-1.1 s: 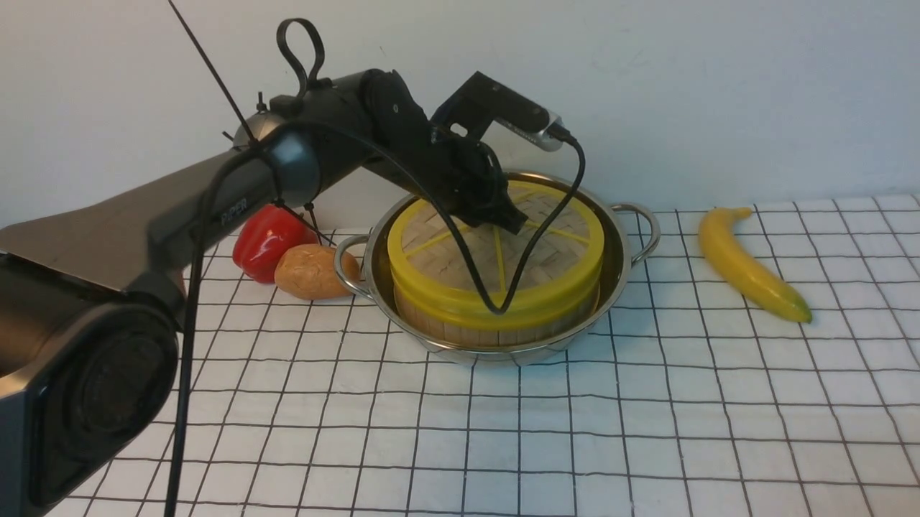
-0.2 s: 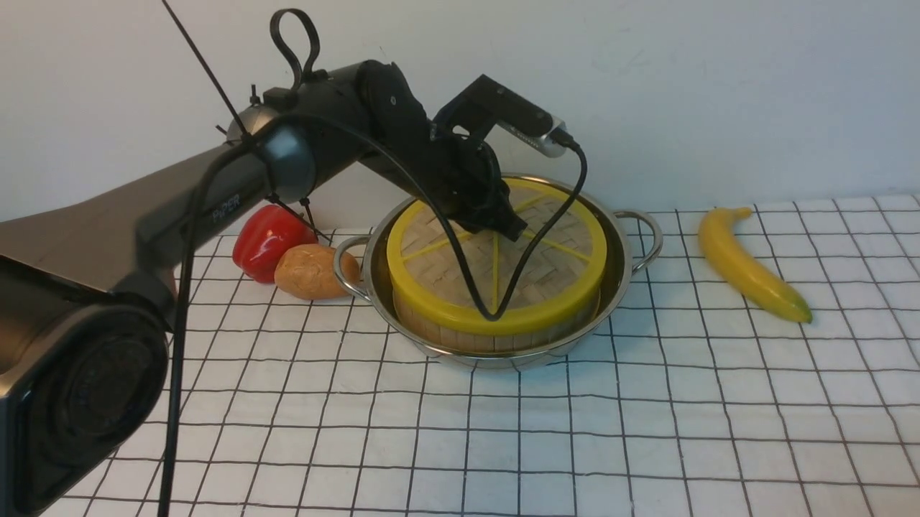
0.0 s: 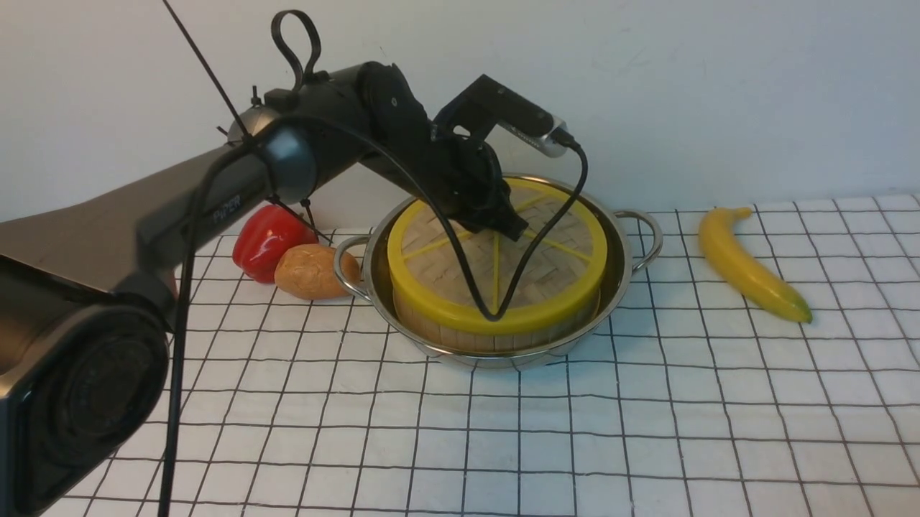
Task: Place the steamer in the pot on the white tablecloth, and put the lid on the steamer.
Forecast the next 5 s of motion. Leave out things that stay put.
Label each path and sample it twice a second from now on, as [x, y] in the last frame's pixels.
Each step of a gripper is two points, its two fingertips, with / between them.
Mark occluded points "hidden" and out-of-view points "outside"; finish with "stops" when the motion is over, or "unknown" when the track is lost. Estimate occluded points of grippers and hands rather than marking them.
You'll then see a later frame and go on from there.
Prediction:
robot's left gripper: [499, 213]/[509, 221] [500, 212]/[510, 219] [495, 204]/[506, 212] [496, 203]/[506, 211] [495, 204]/[506, 212] [481, 193]/[510, 218] [400, 14]/[437, 41] outside outside outside outside

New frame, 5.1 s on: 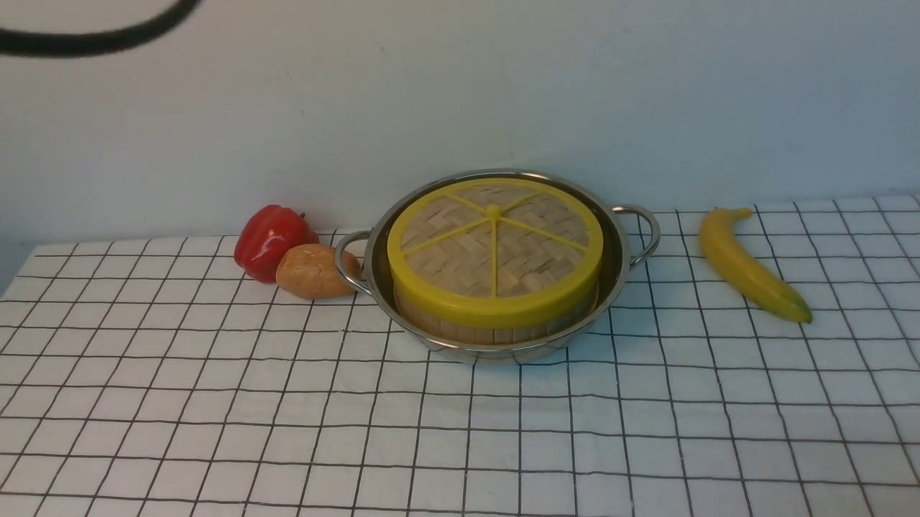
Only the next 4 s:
robot's left gripper: outside outside [15, 491]/[42, 494] outside outside stops

